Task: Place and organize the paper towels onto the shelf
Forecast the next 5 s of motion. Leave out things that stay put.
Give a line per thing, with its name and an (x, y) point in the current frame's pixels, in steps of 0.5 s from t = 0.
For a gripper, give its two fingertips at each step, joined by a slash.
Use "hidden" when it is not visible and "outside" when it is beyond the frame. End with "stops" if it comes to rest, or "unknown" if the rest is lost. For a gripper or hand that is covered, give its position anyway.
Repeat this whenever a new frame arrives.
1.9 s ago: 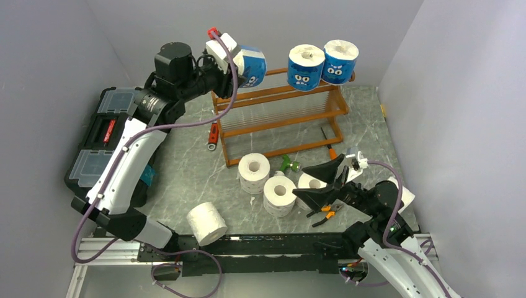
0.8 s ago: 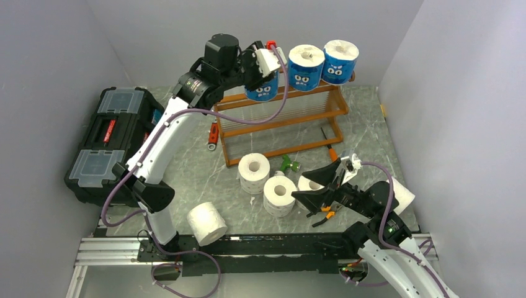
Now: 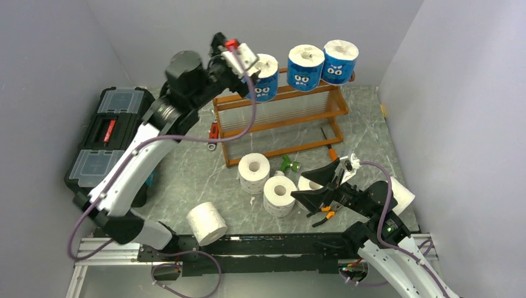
blue wrapped paper roll: (261, 77) (261, 77) (264, 76) (268, 74) stops
robot's left gripper: (240, 45)/(260, 70) (228, 69)/(253, 84) (241, 69)/(263, 82) (251, 68)/(272, 80) (253, 66)/(274, 79) (249, 66)/(270, 77) (204, 55)/(232, 68) (183, 143)/(207, 141) (189, 171)/(211, 166) (190, 177)/(209, 170) (190, 180)/(208, 172)
robot's right gripper: (291, 191)/(301, 173) (292, 192)/(301, 174) (292, 192)/(302, 176) (292, 193)/(302, 176) (292, 192)/(303, 175) (292, 191)/(303, 175) (292, 187)/(303, 173) (298, 164)/(316, 165) (288, 153)/(309, 154) (270, 163)/(291, 160) (258, 165)/(277, 161)

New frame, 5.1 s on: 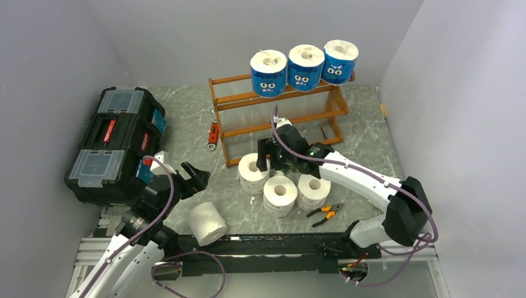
white patterned paper roll: (254, 173) (254, 173) (254, 173) (256, 170) (257, 142) (255, 137) (255, 135) (254, 130) (250, 122) stops
robot's left gripper: (190, 180)/(208, 172) (191, 182)/(210, 174) (191, 183)/(210, 175) (191, 183)/(210, 176) (193, 182)/(212, 175) (197, 172)/(216, 165) (198, 171)/(216, 164) (197, 175)/(215, 168) (197, 176)/(215, 168) (198, 176)/(216, 168) (204, 168)/(222, 160)
robot's right gripper: (257, 164)/(276, 161) (256, 166)/(273, 162) (257, 166)/(267, 164) (261, 163)/(268, 162) (264, 135)/(272, 135) (264, 127)/(272, 129) (266, 126)/(273, 128) (265, 121)/(272, 124) (260, 113)/(268, 115) (256, 109)/(264, 111) (256, 109)/(263, 111)

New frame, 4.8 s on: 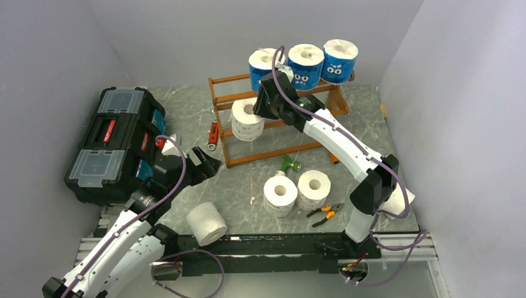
robot's left gripper: (202, 169)/(220, 162) (209, 164)/(226, 157) (224, 149)/(240, 147) (237, 144)/(255, 148) (234, 133)/(257, 139) (235, 129)/(258, 135) (235, 125)/(258, 131) (235, 122)/(258, 127) (226, 118)/(252, 123) (193, 154)/(217, 156) (187, 173)/(208, 173)
robot's right gripper: (255, 108)/(263, 110) (255, 109)/(264, 111) (254, 110)/(266, 113) (254, 110)/(266, 114) (256, 111)/(269, 114) (257, 111)/(274, 116) (265, 112)/(283, 118) (276, 121)/(294, 126) (274, 130)/(294, 129) (263, 139)/(282, 132) (251, 139)/(270, 128)

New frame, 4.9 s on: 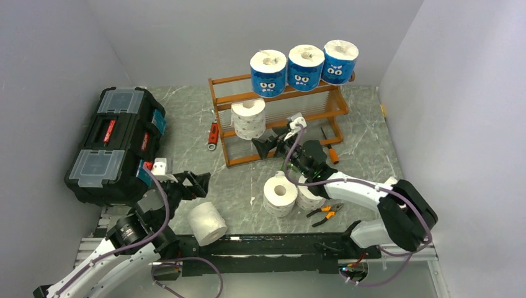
white patterned paper roll: (248, 119) (248, 119) (245, 113) (243, 110) (239, 110) (233, 109) stops
robot's left gripper: (187, 172)/(209, 173) (187, 176)/(208, 175) (187, 177)/(209, 176) (187, 179)/(208, 178) (187, 179)/(208, 178) (187, 180)/(208, 179) (186, 180)/(208, 179) (187, 181)/(208, 179) (196, 172)/(217, 170) (222, 174)/(242, 175) (247, 176)/(265, 183)
robot's right gripper: (252, 138)/(271, 128) (247, 133)/(267, 123) (241, 127)/(261, 118) (238, 125)/(257, 116) (234, 125)/(253, 116) (228, 129)/(246, 118) (230, 129)/(248, 119) (251, 125)/(272, 116) (286, 147)/(308, 149) (292, 150)/(314, 153) (299, 158)/(322, 161)

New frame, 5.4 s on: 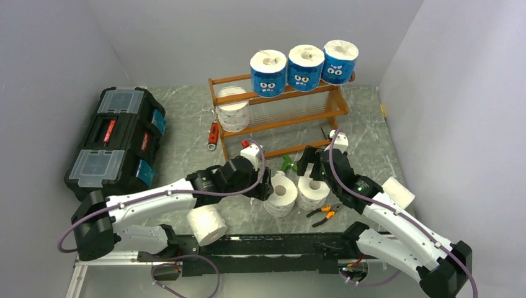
white patterned paper roll: (279, 196) (279, 196) (279, 197) (270, 190) (263, 184) stops
robot's left gripper: (254, 182)/(273, 190) (261, 182)/(279, 189) (266, 184)/(275, 188) (258, 181)/(265, 184) (248, 173)/(263, 177) (228, 165)/(251, 167) (189, 186)/(210, 181) (186, 189)/(207, 181) stops
robot's right gripper: (299, 162)/(322, 165) (300, 164)/(323, 167) (301, 164)/(324, 166) (301, 163)/(324, 166) (301, 164)/(324, 167) (288, 163)/(311, 162) (269, 165)/(290, 165) (262, 173)/(283, 175) (261, 177)/(281, 179) (265, 178)/(278, 180) (266, 179)/(274, 180)

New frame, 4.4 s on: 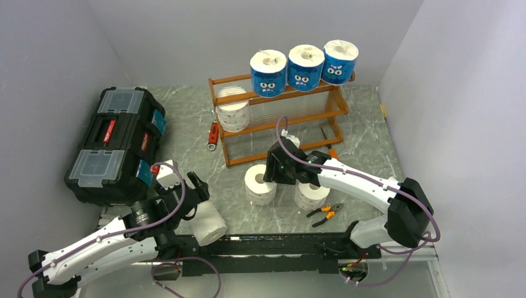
white patterned paper roll: (261, 184) (260, 184) (260, 181) (269, 142) (277, 130) (274, 129) (271, 128) (275, 124) (274, 122) (273, 121) (271, 119)
robot's right gripper: (264, 178)/(278, 180) (266, 179)/(275, 180) (266, 175)/(274, 176) (279, 137)/(287, 142) (285, 125)/(292, 131) (280, 119)/(287, 125) (280, 118)/(287, 124) (284, 114)/(292, 120) (282, 112)/(289, 117) stops

